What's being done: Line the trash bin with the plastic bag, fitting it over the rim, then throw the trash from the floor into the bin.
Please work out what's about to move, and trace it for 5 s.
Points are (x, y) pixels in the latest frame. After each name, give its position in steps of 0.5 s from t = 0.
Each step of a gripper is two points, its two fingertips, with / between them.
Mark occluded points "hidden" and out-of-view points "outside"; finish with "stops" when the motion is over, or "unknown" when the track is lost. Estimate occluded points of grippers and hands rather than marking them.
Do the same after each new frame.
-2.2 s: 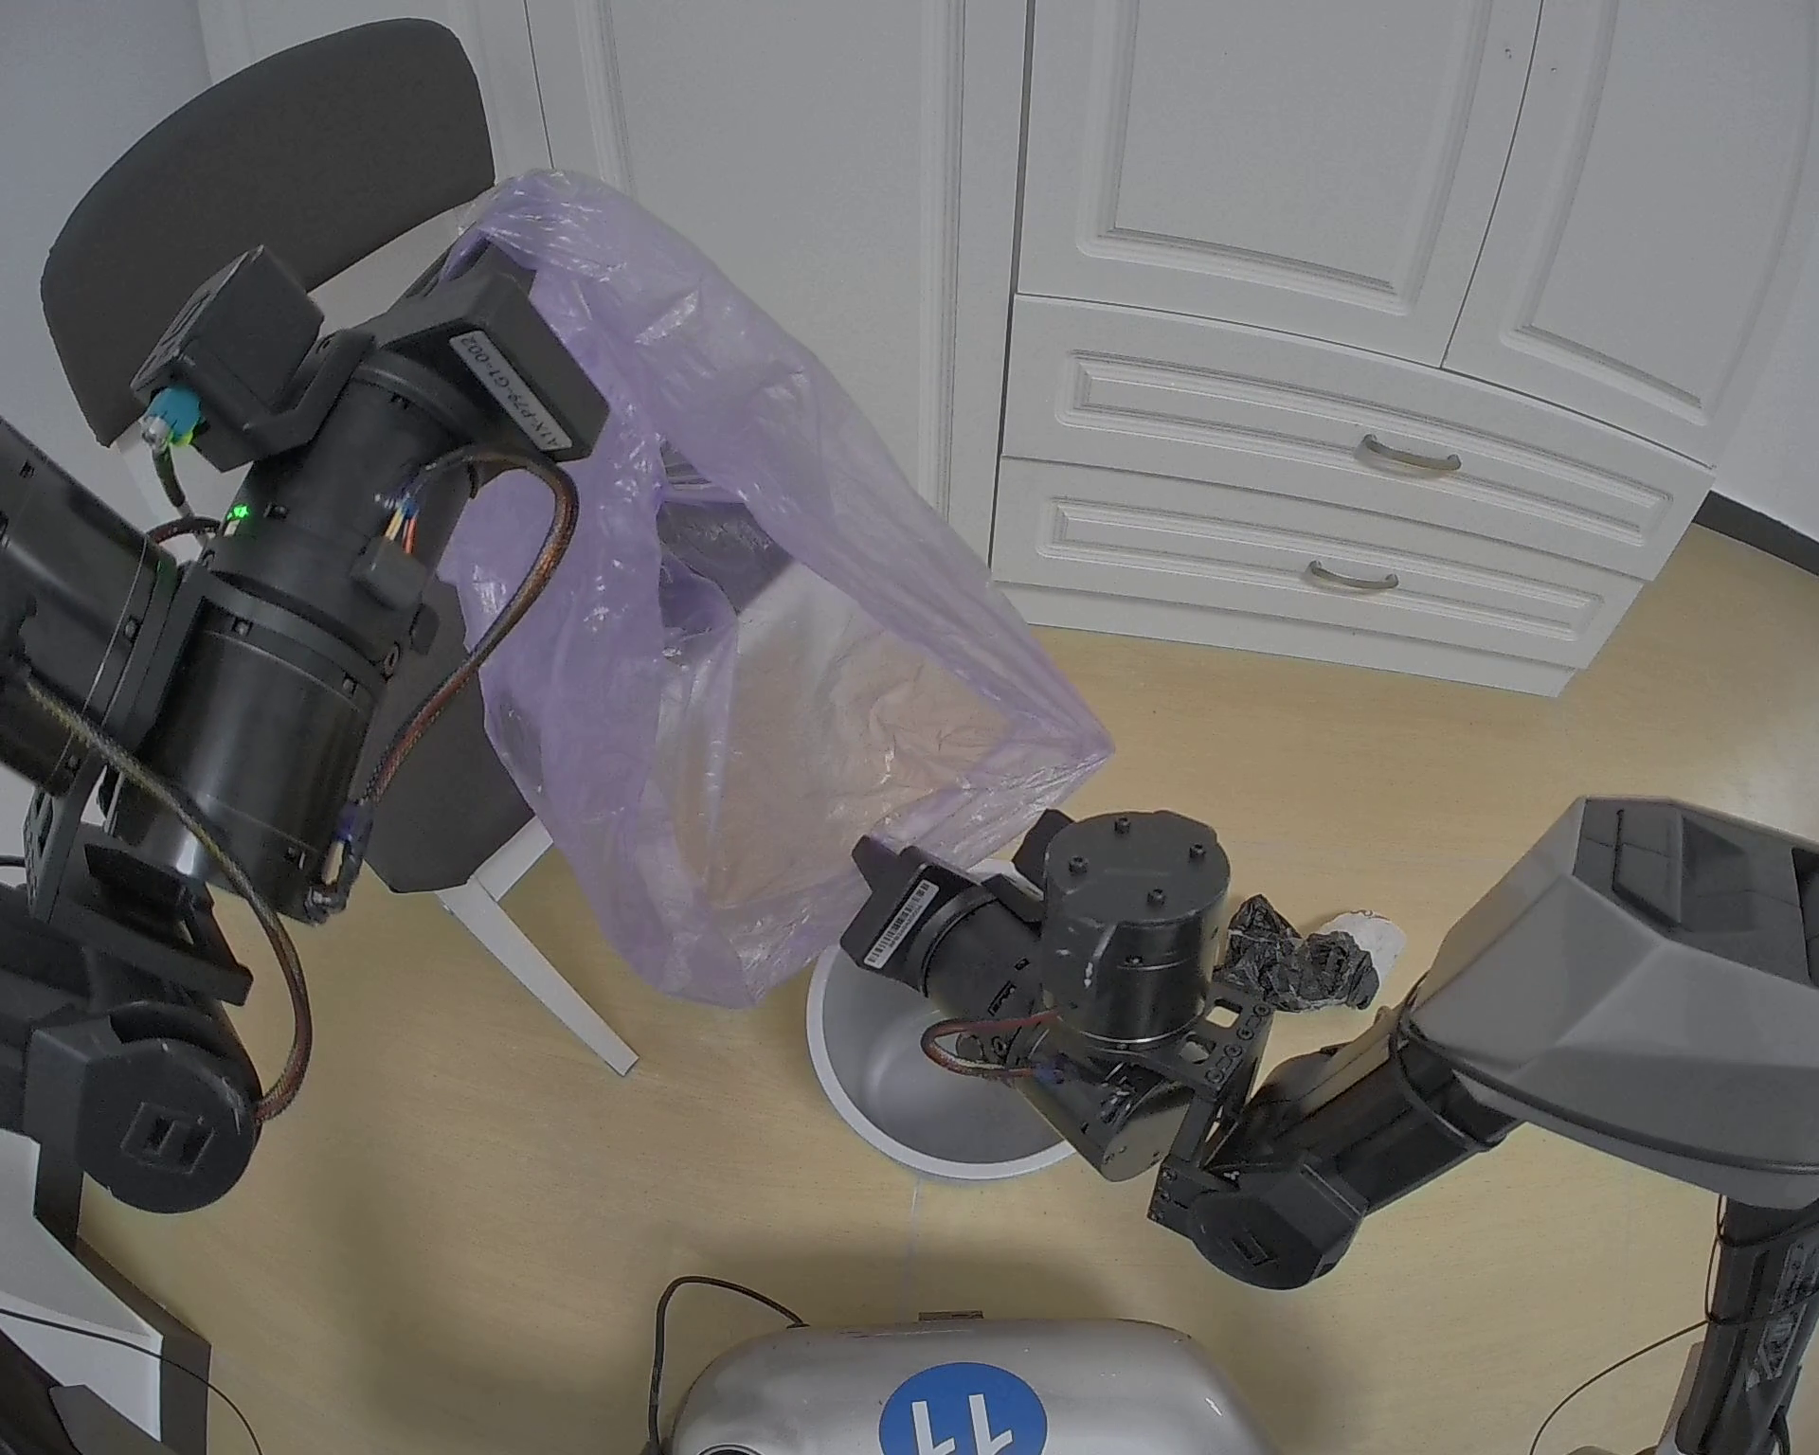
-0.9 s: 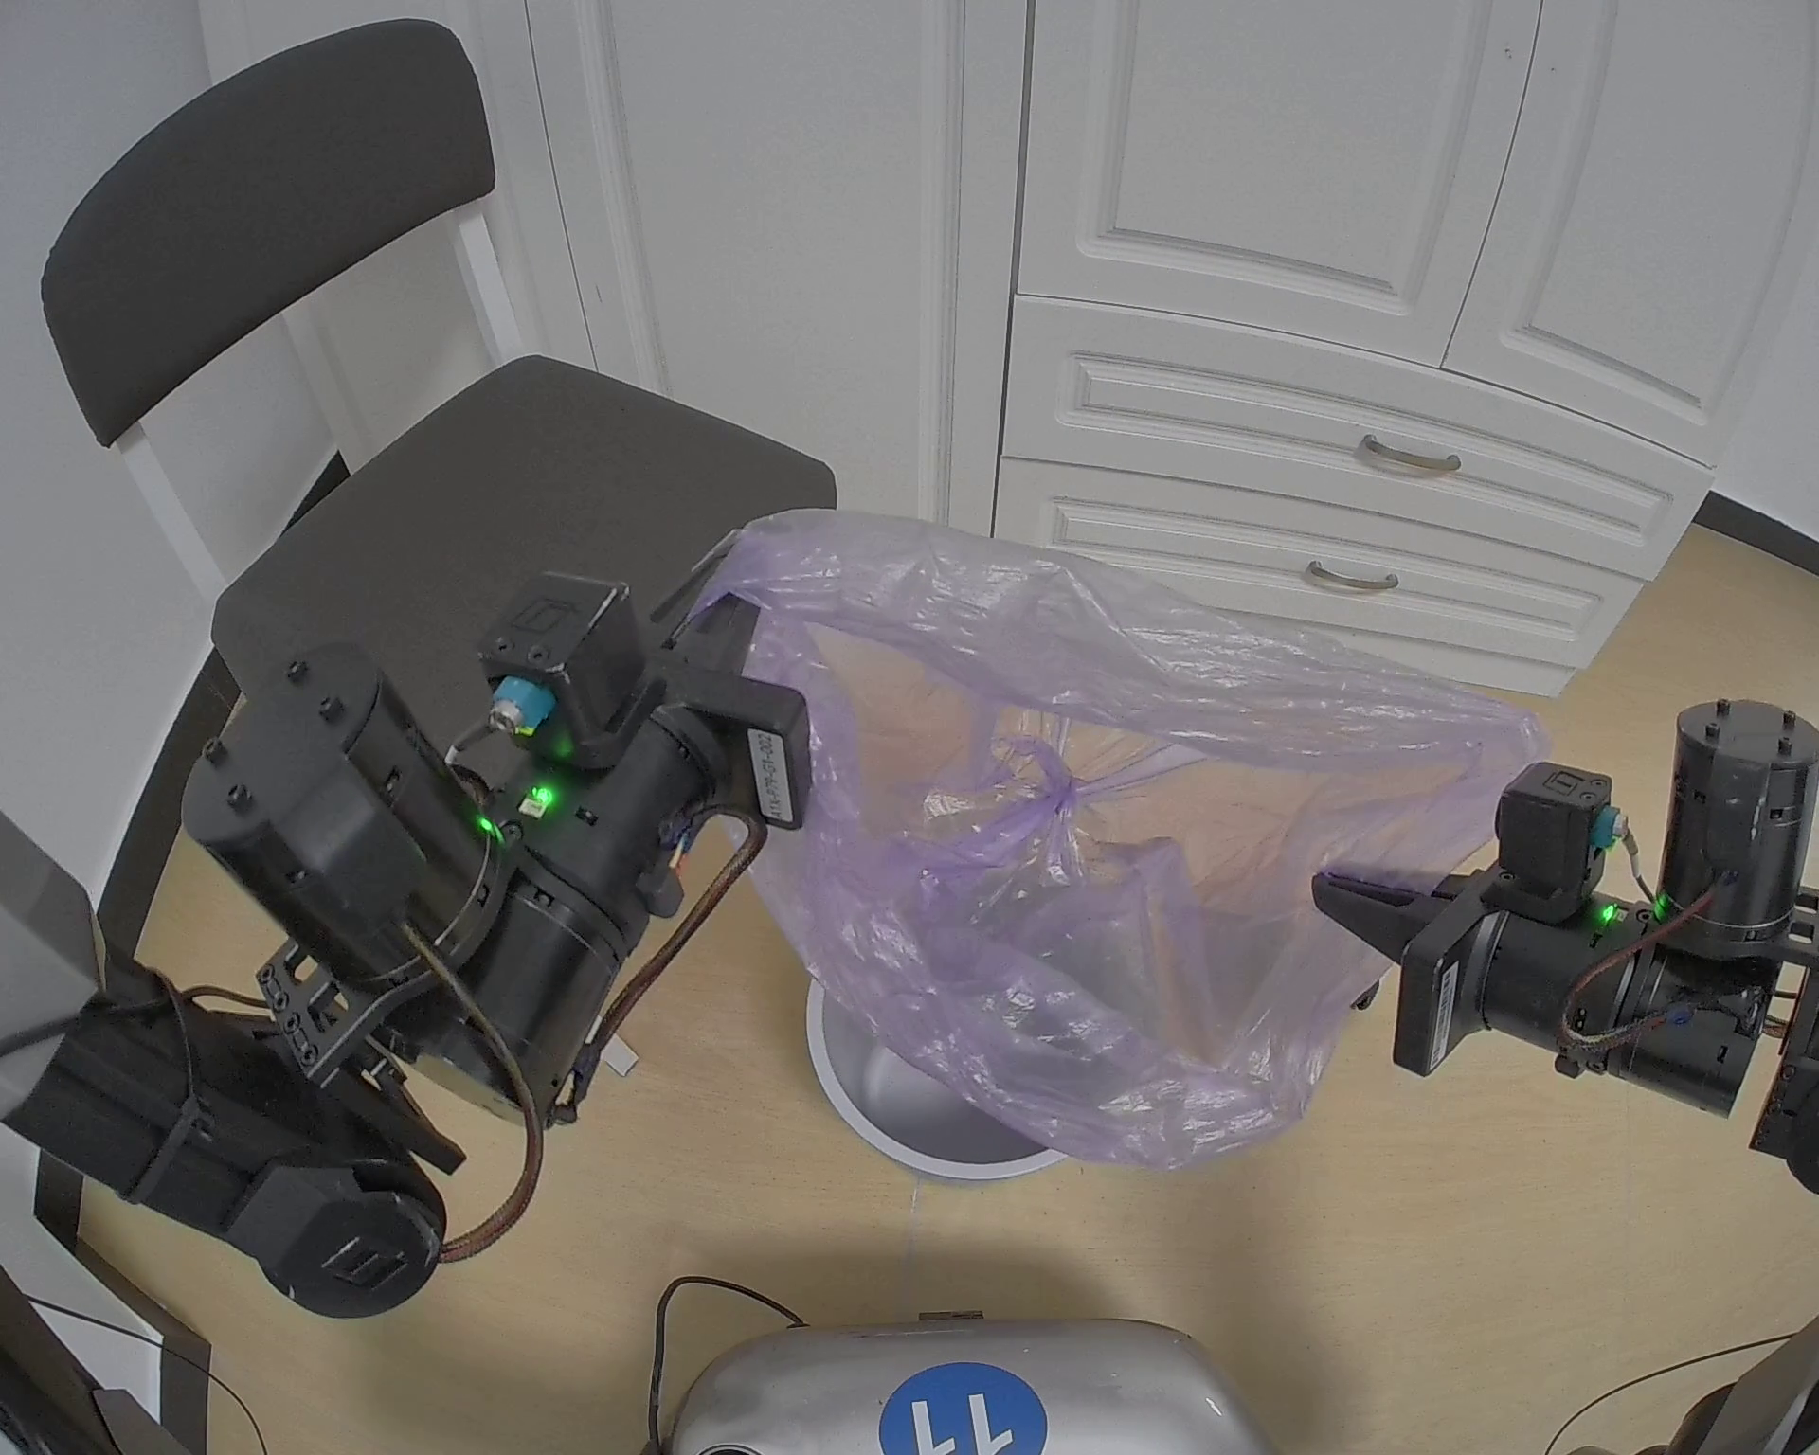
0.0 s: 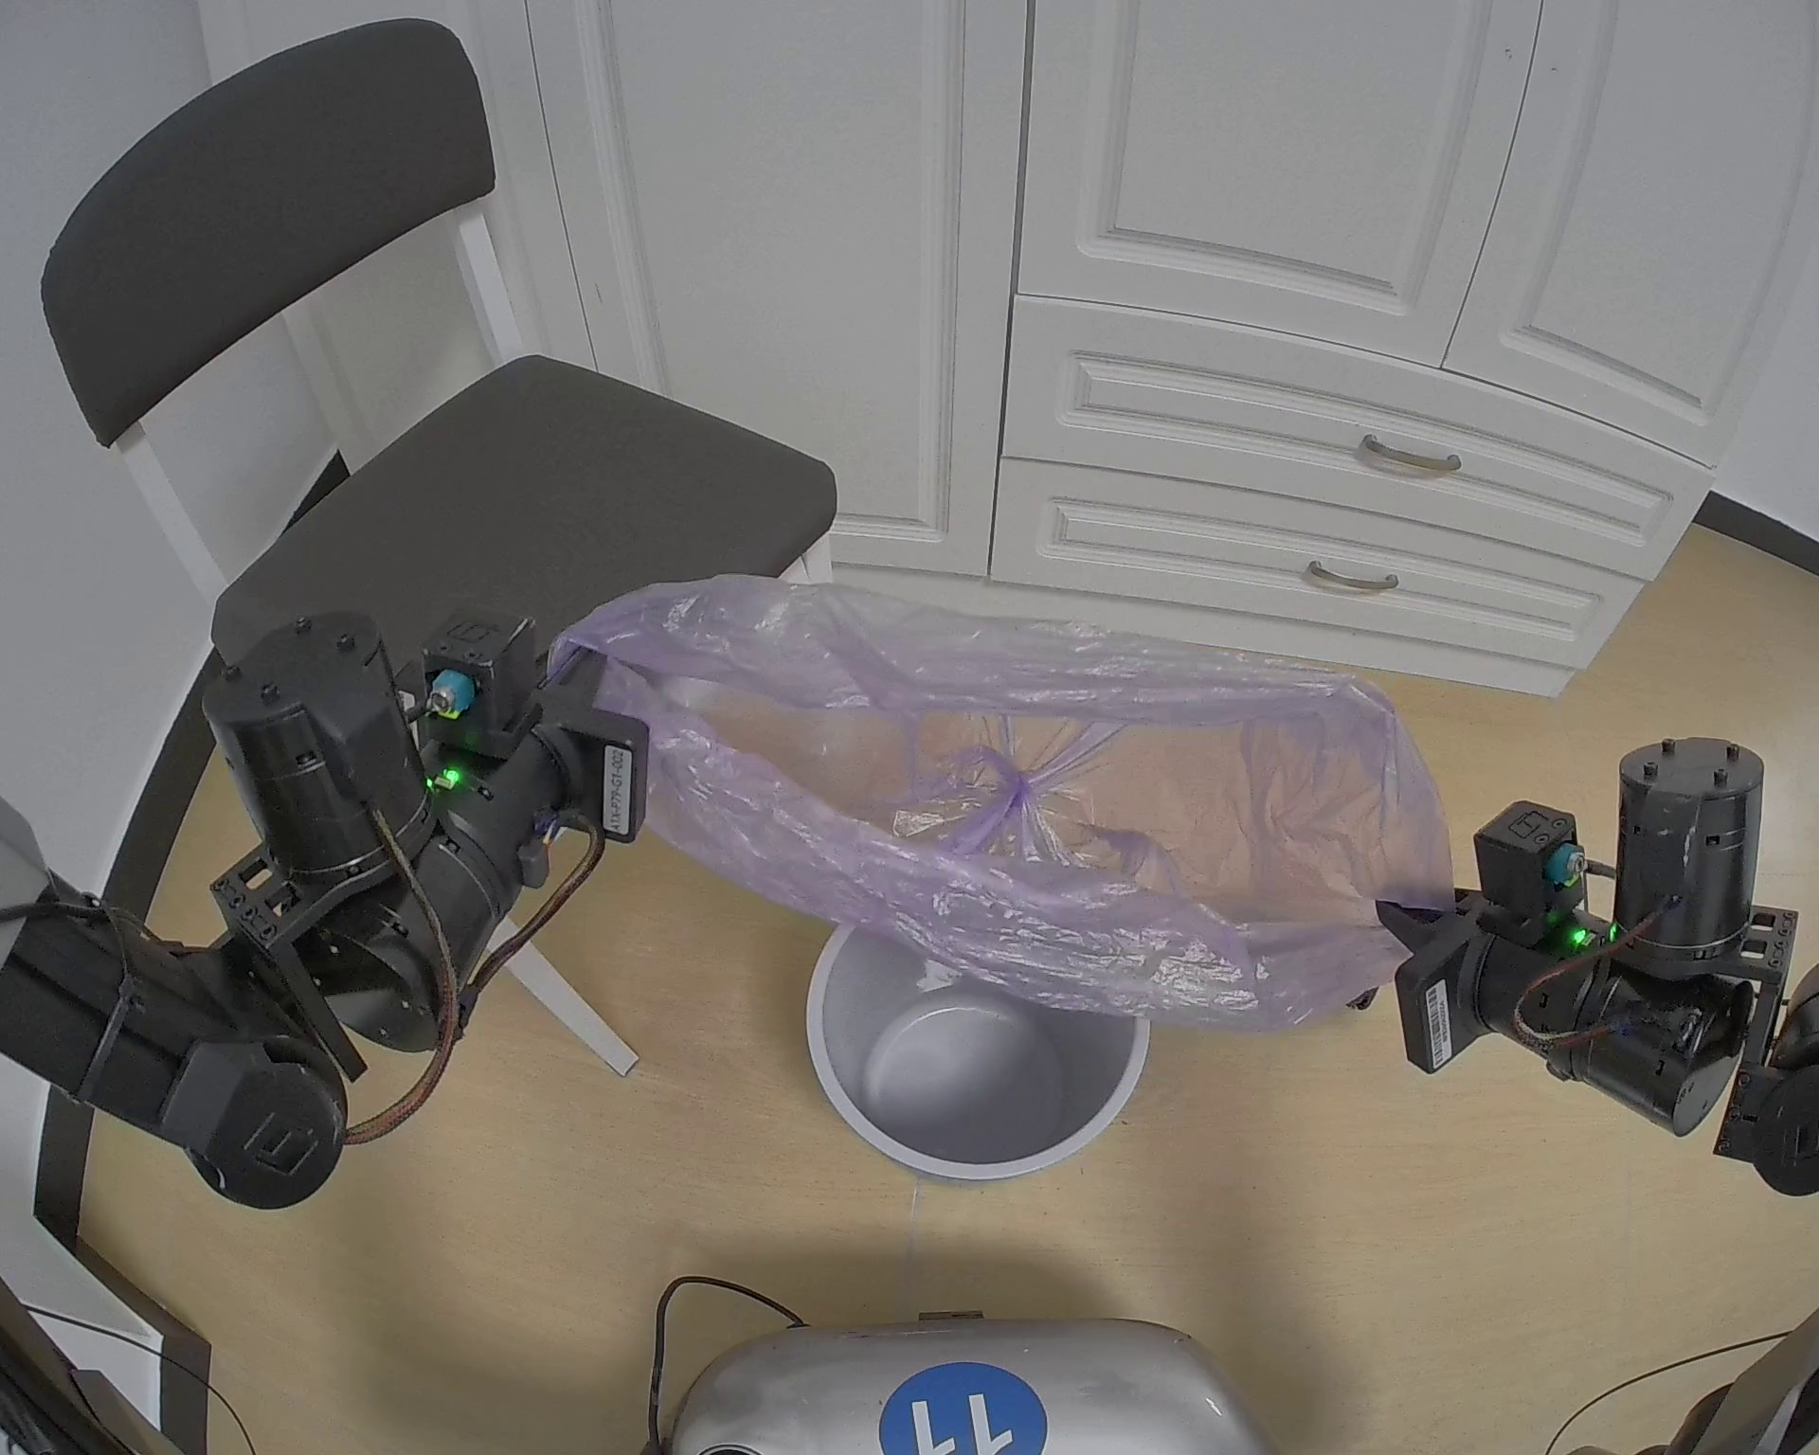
translucent purple plastic bag: (1023, 801) (1009, 807) (1000, 895) (1000, 943) (1009, 887) (1039, 929) (1049, 916) (1043, 867) (1038, 817) (1053, 830) (1095, 887)
robot's left gripper: (583, 642)/(594, 645) (561, 647)/(572, 650) (526, 729)/(537, 733) (515, 737)/(525, 741) (661, 713)/(674, 719) (892, 826)/(907, 832) (659, 718)/(670, 722) (573, 681)/(582, 684) (550, 683)/(560, 686) (604, 654)/(615, 658) (851, 729)/(863, 733)
robot's right gripper: (1385, 902)/(1393, 896) (1405, 905)/(1413, 900) (1454, 940)/(1461, 933) (1470, 956)/(1476, 949) (1387, 882)/(1394, 872) (1265, 919)/(1271, 911) (1378, 833)/(1385, 827) (1474, 820)/(1481, 815) (1504, 828)/(1510, 823) (1486, 789)/(1493, 783) (1358, 831)/(1363, 823)

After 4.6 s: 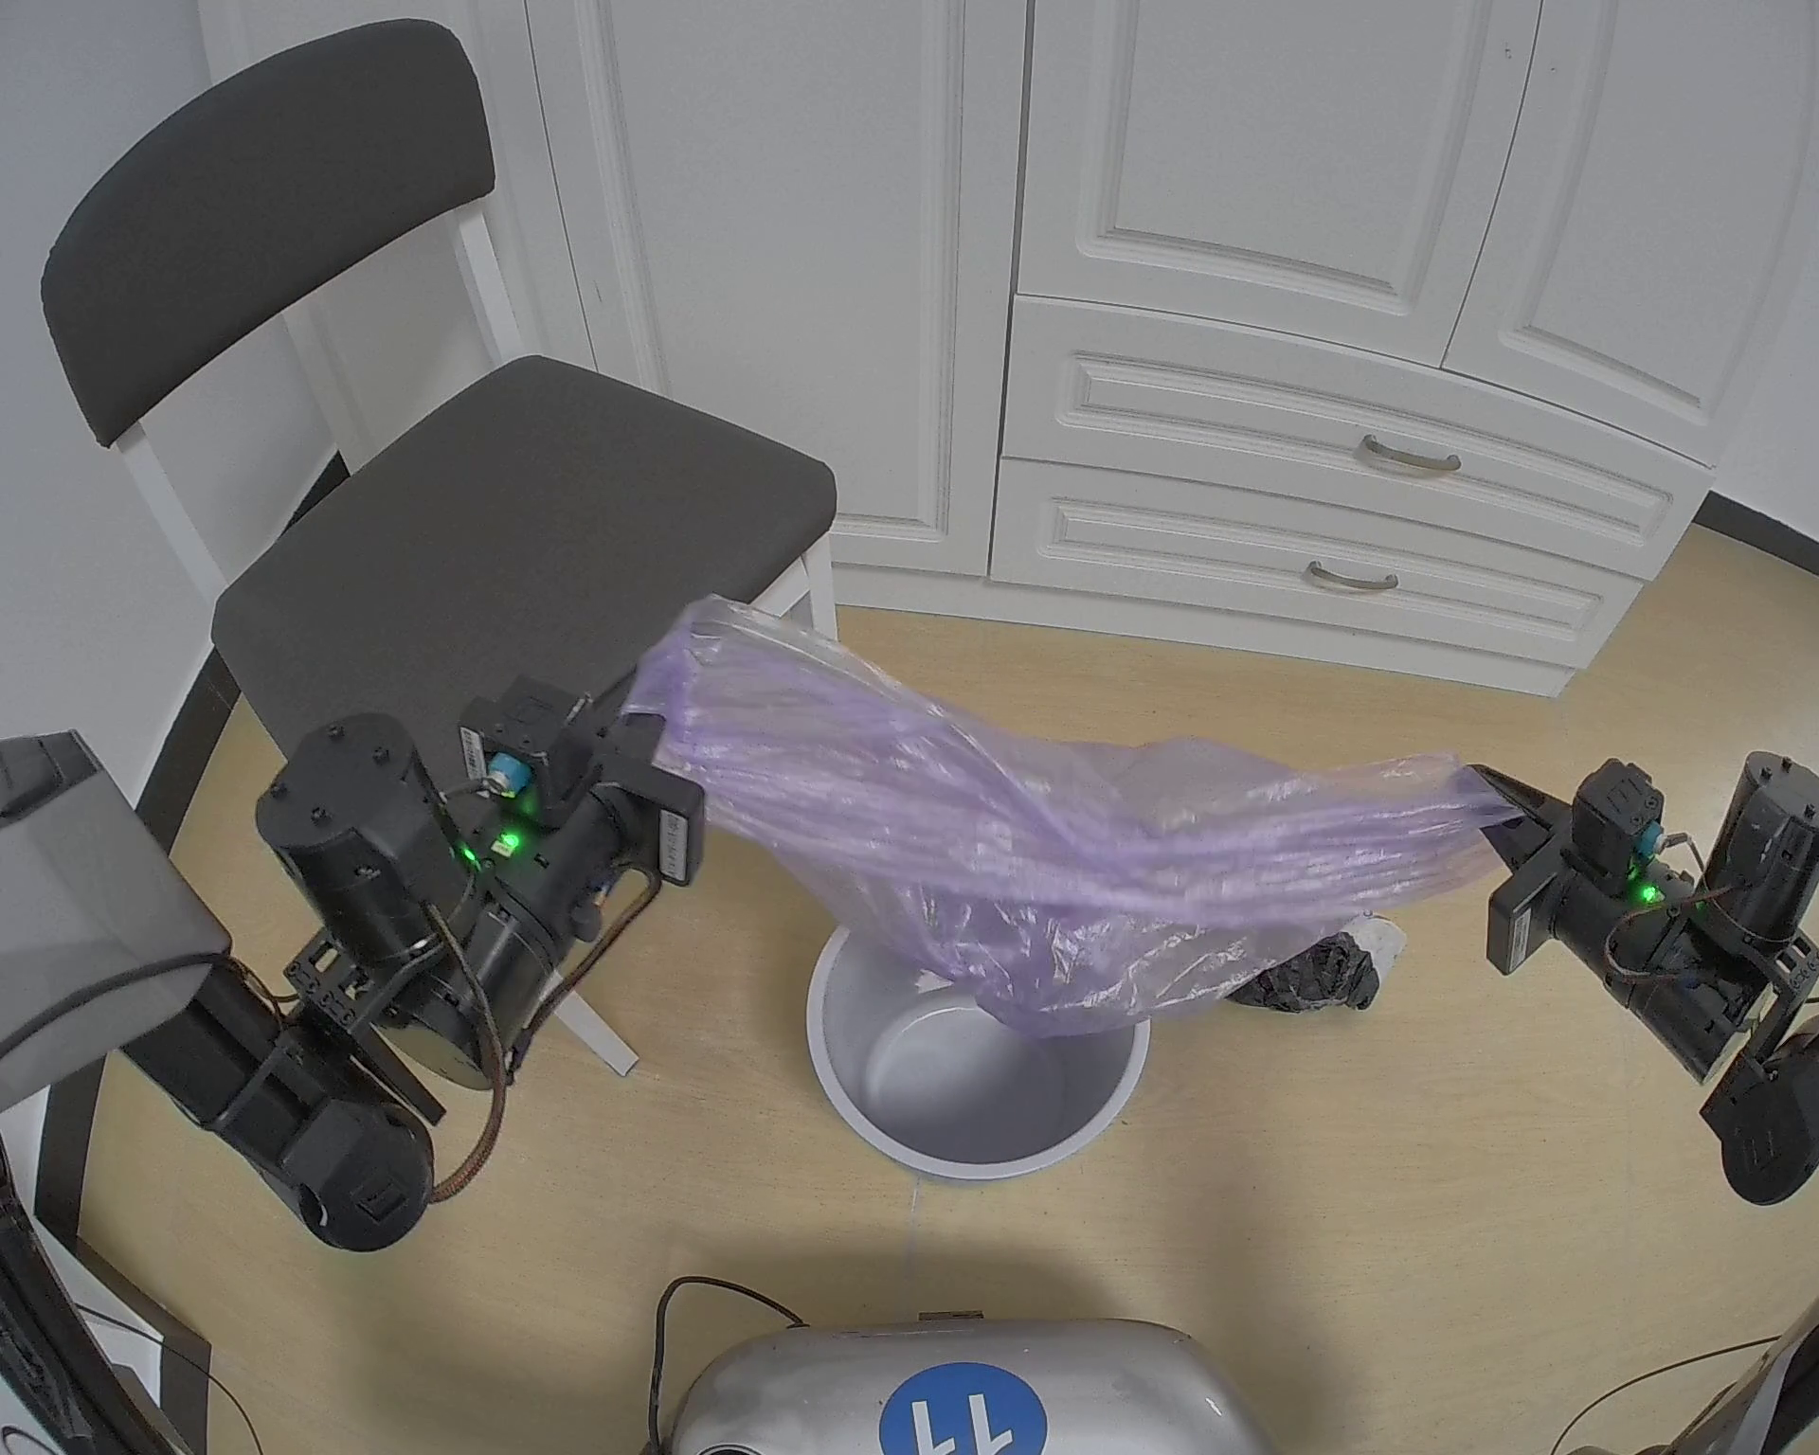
translucent purple plastic bag: (1057, 835) (1104, 900) (1051, 966) (996, 1000) (965, 996) (921, 980) (980, 1007) (998, 1020) (987, 1016) (983, 1006) (992, 1022)
robot's left gripper: (655, 665)/(666, 669) (897, 746)/(909, 751) (914, 807)/(926, 811) (846, 817)/(857, 820) (812, 820)/(822, 823) (773, 769)/(783, 772) (881, 846)/(890, 848) (811, 881)/(820, 883) (691, 867)/(699, 871) (651, 904)/(659, 907) (691, 928)/(699, 931)
robot's right gripper: (1465, 782)/(1472, 776) (1327, 831)/(1332, 823) (1140, 932)/(1146, 926) (1080, 940)/(1087, 936) (1075, 936)/(1080, 934) (1028, 879)/(1034, 879) (1098, 890)/(1104, 889) (1212, 926)/(1218, 922) (1287, 946)/(1293, 942) (1302, 993)/(1307, 989) (1295, 982)/(1300, 980)

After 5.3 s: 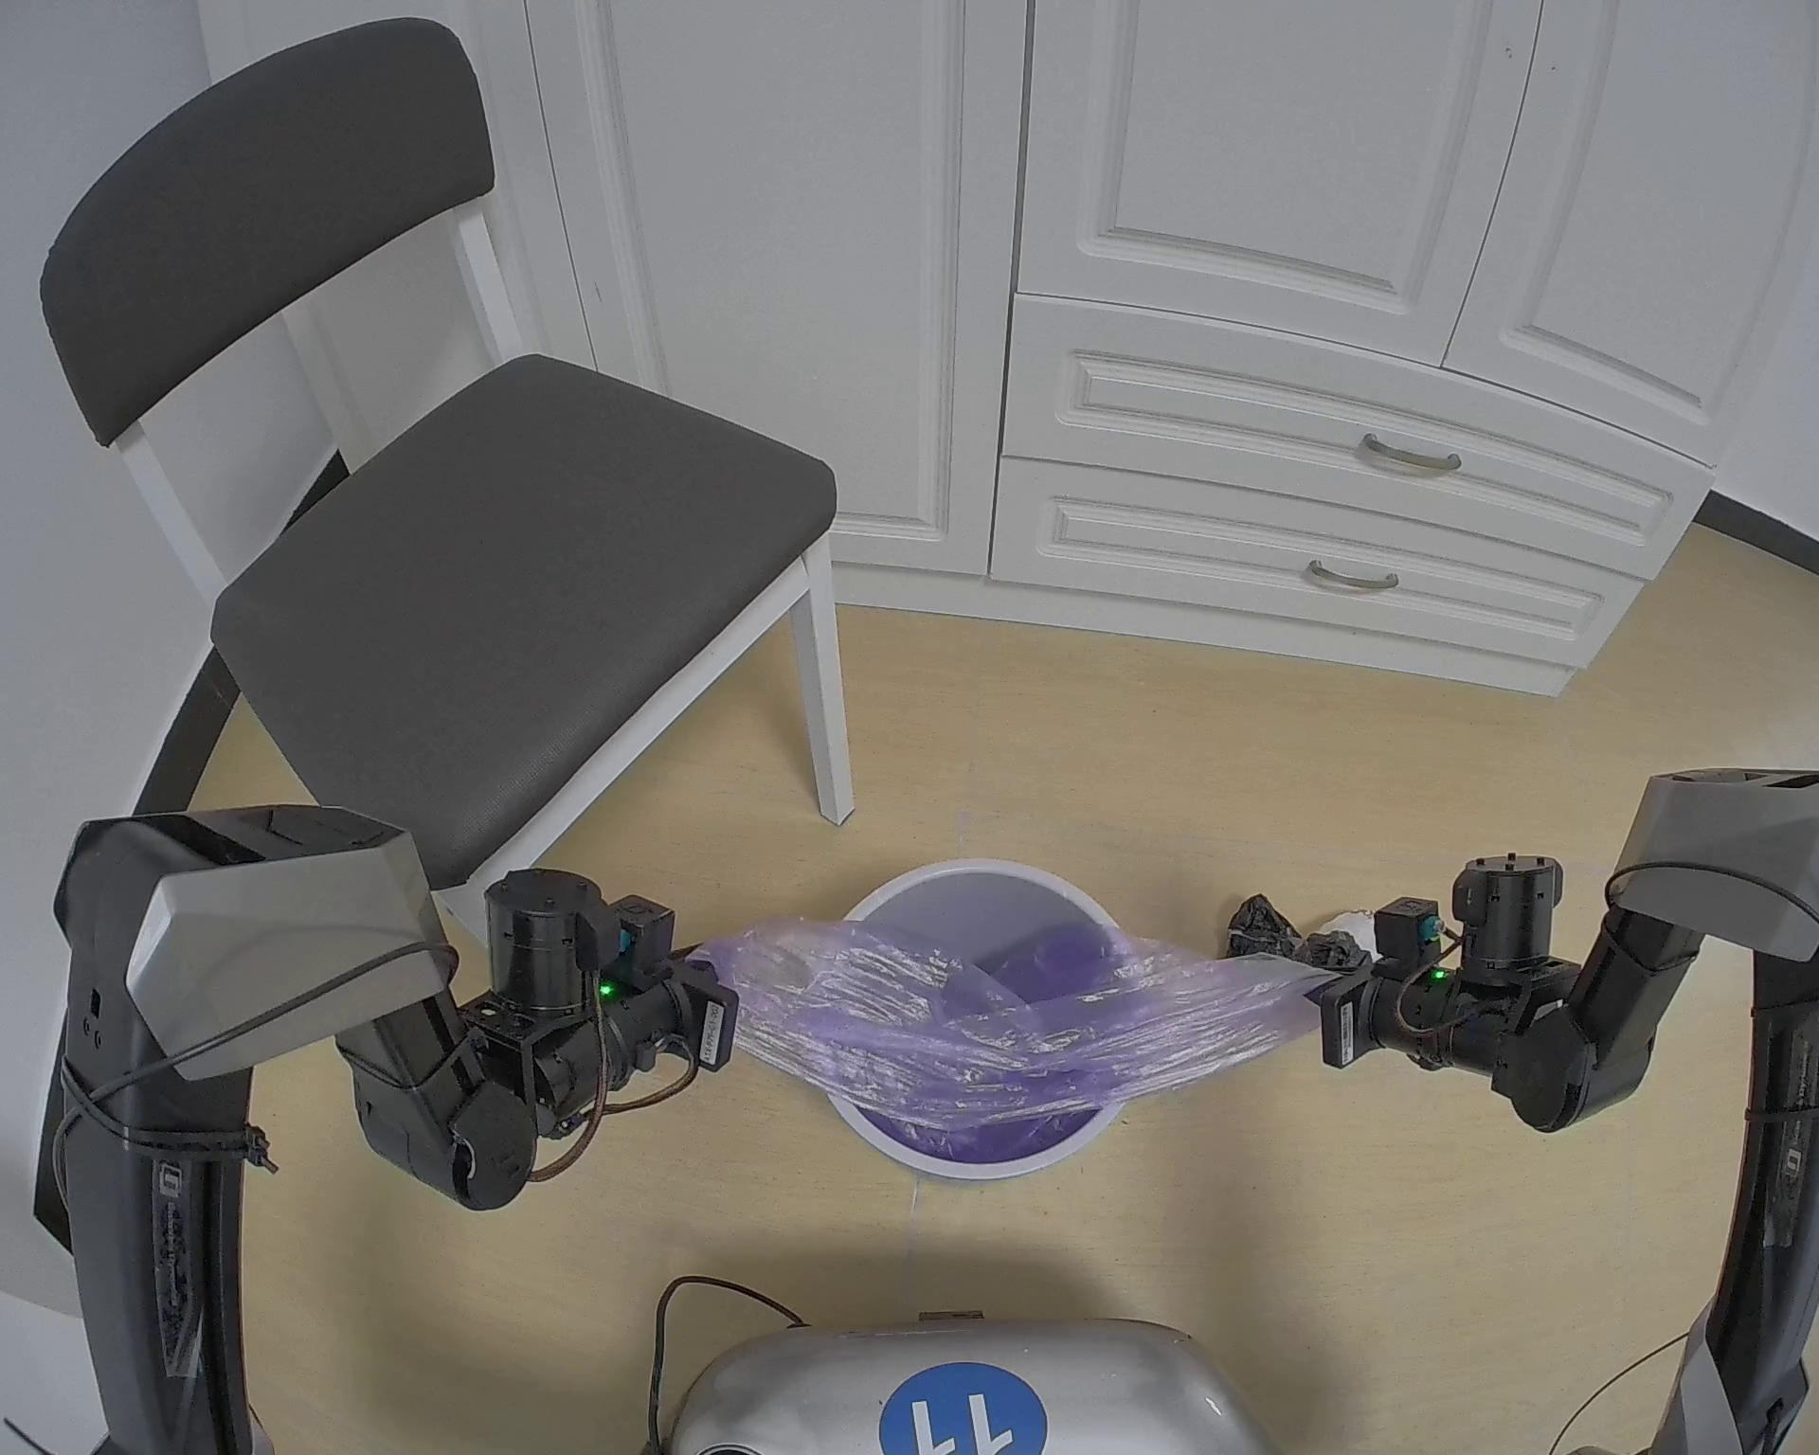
translucent purple plastic bag: (998, 1032) (1006, 1040) (1010, 1063) (1012, 1077) (1012, 1039) (1003, 1023) (1003, 1023) (1018, 1043) (1029, 1063) (1029, 1084) (1006, 1066)
robot's left gripper: (715, 948)/(722, 952) (689, 1007)/(696, 1011) (680, 1066)/(686, 1071) (698, 1104)/(704, 1109) (710, 1023)/(717, 1028) (680, 967)/(687, 971) (748, 936)/(756, 940) (711, 936)/(718, 940) (699, 1065)/(707, 1069) (730, 1132)/(736, 1137) (715, 1066)/(721, 1069)
robot's right gripper: (1298, 980)/(1303, 977) (1335, 1067)/(1340, 1063) (1340, 1134)/(1343, 1128) (1333, 1153)/(1336, 1147) (1321, 1009)/(1325, 1004) (1331, 999)/(1336, 994) (1294, 952)/(1299, 949) (1344, 981)/(1349, 977) (1376, 1103)/(1381, 1098) (1349, 1141)/(1354, 1136) (1297, 1068)/(1302, 1064)

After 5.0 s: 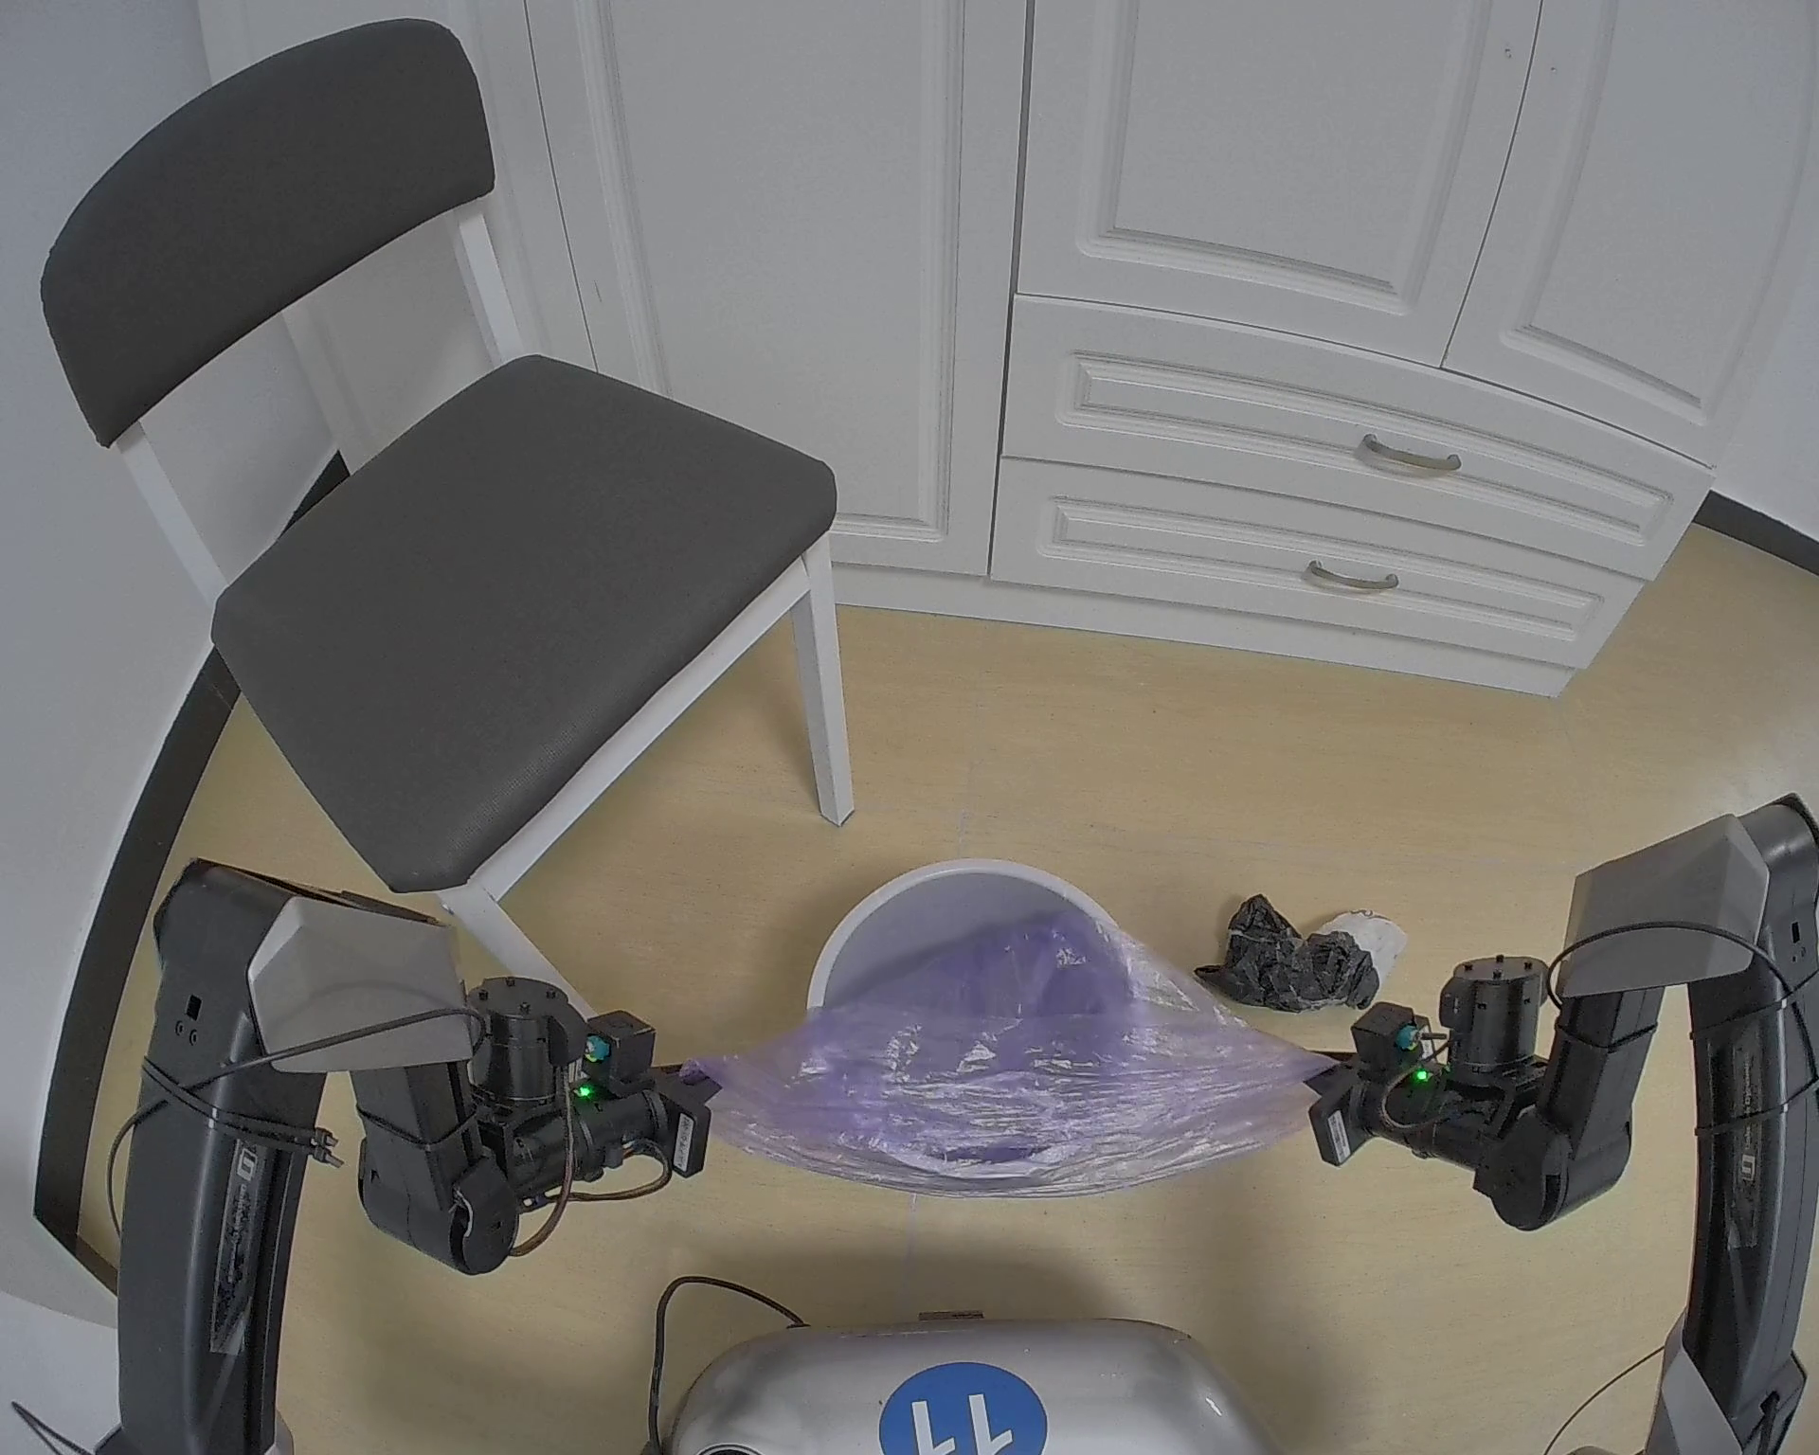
translucent purple plastic bag: (1006, 1066) (978, 1063) (978, 1063) (983, 1059) (989, 1054) (987, 1054) (983, 1054) (983, 1054) (974, 1041) (969, 1024) (975, 1006)
robot's left gripper: (715, 1066)/(721, 1069) (704, 1062)/(711, 1066) (691, 1068)/(698, 1071) (700, 1054)/(707, 1056) (704, 1033)/(711, 1035) (698, 1035)/(718, 1043) (650, 1020)/(759, 1060) (648, 1015)/(757, 1057) (646, 1015)/(755, 1056) (649, 1018)/(757, 1059) (657, 1023)/(767, 1065)
robot's right gripper: (1297, 1068)/(1302, 1064) (1215, 1004)/(1220, 1000) (1229, 1006)/(1234, 1003) (1213, 1029)/(1292, 970) (1309, 997)/(1364, 942) (1148, 1000)/(1254, 925) (978, 1102)/(1044, 938) (922, 1175)/(968, 1022) (946, 1038)/(955, 1013) (928, 829)/(932, 823) (862, 843)/(906, 785)

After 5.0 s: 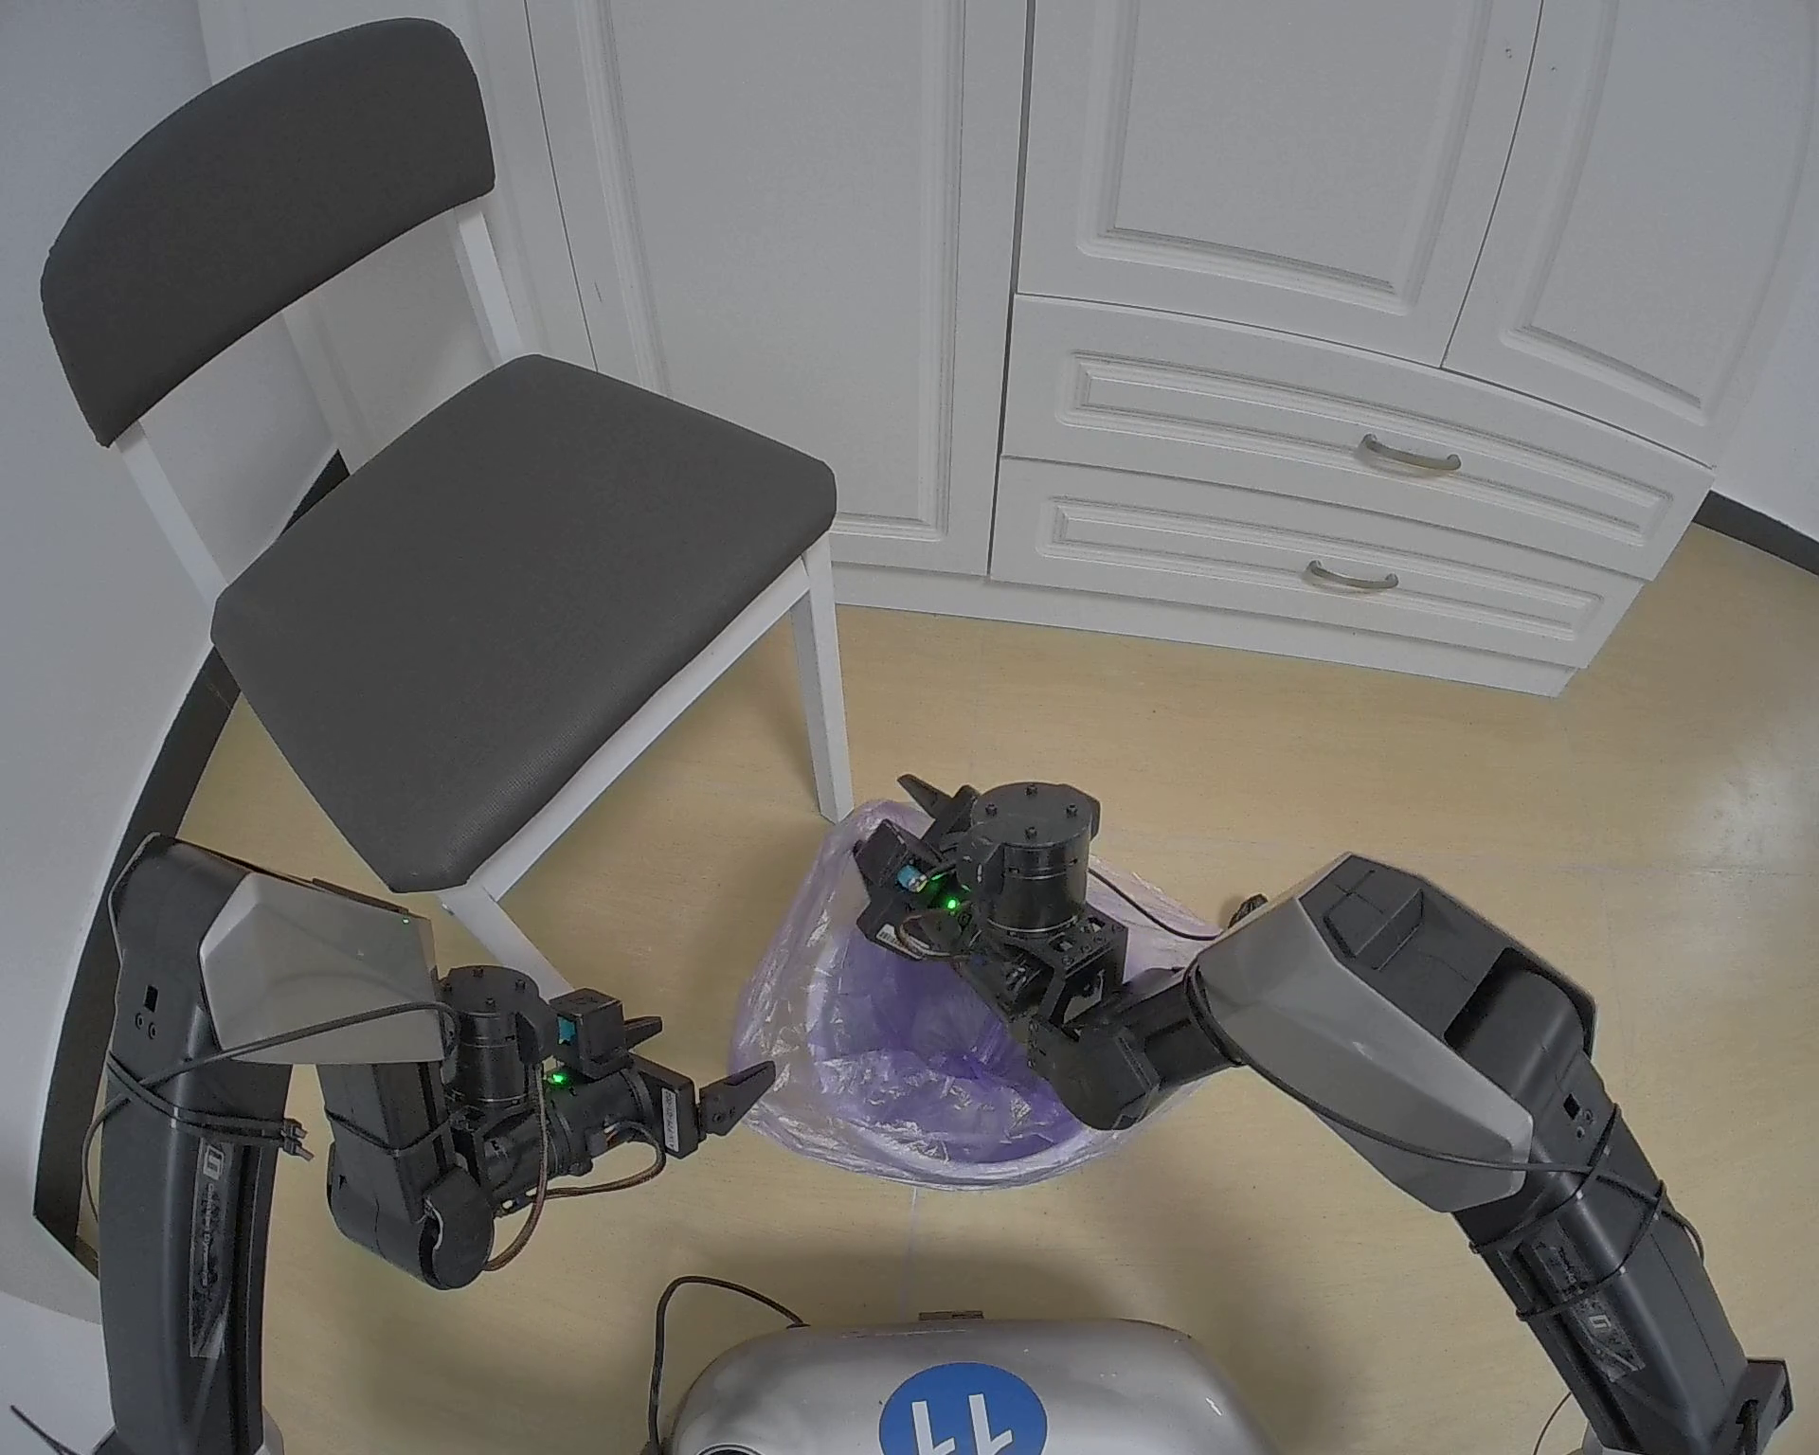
robot's left gripper: (657, 1023)/(767, 1065) (657, 1022)/(766, 1065) (650, 1010)/(759, 1052) (633, 992)/(743, 1031) (626, 975)/(737, 1014) (620, 970)/(734, 1011) (640, 875)/(768, 915) (671, 690)/(824, 717) (665, 801)/(815, 824) (646, 865)/(792, 891) (657, 883)/(792, 893)
robot's right gripper: (862, 843)/(906, 785) (907, 911)/(985, 774) (1061, 989)/(1135, 864) (1079, 863)/(1093, 845) (1081, 778)/(1087, 774) (1043, 887)/(1147, 792) (1094, 919)/(1228, 851) (1113, 888)/(1252, 834) (1127, 915)/(1257, 861) (1113, 897)/(1237, 863) (1117, 880)/(1238, 866)

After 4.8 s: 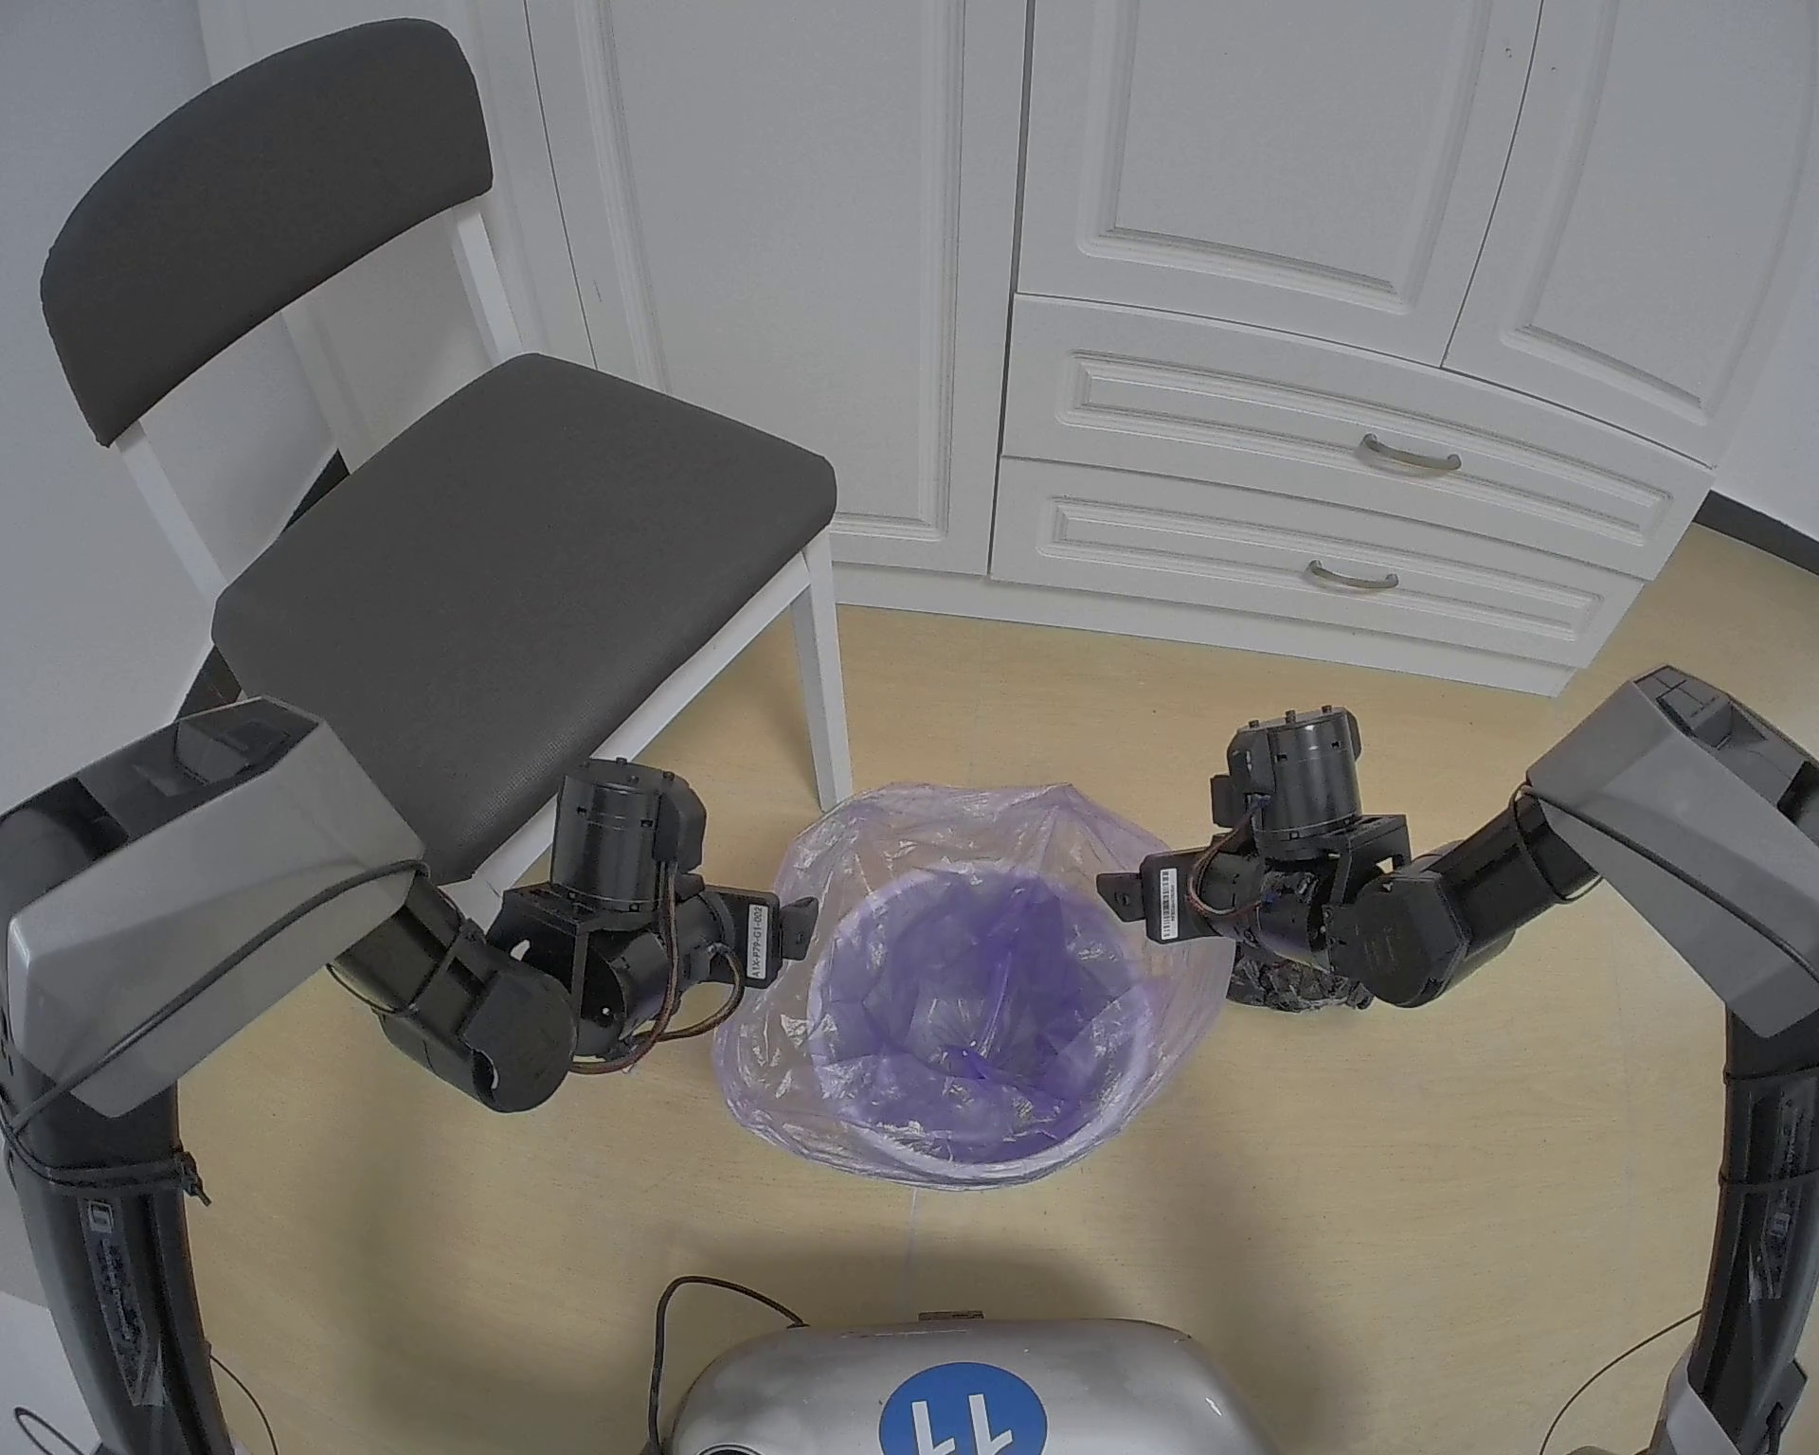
robot's left gripper: (664, 884)/(804, 902) (655, 873)/(785, 869) (659, 871)/(781, 852) (667, 892)/(784, 868) (652, 941)/(771, 922) (642, 925)/(766, 907) (606, 940)/(732, 923) (566, 934)/(697, 914) (579, 1024)/(717, 1018) (633, 1044)/(767, 1047) (652, 1039)/(776, 1041)
robot's right gripper: (1108, 883)/(1231, 864) (1131, 842)/(1250, 842) (1133, 816)/(1246, 830) (1148, 819)/(1253, 842) (1141, 861)/(1246, 879) (1144, 885)/(1263, 870) (1181, 874)/(1298, 849) (1210, 883)/(1325, 850) (1227, 897)/(1343, 855) (1226, 948)/(1340, 895) (1226, 990)/(1334, 935)

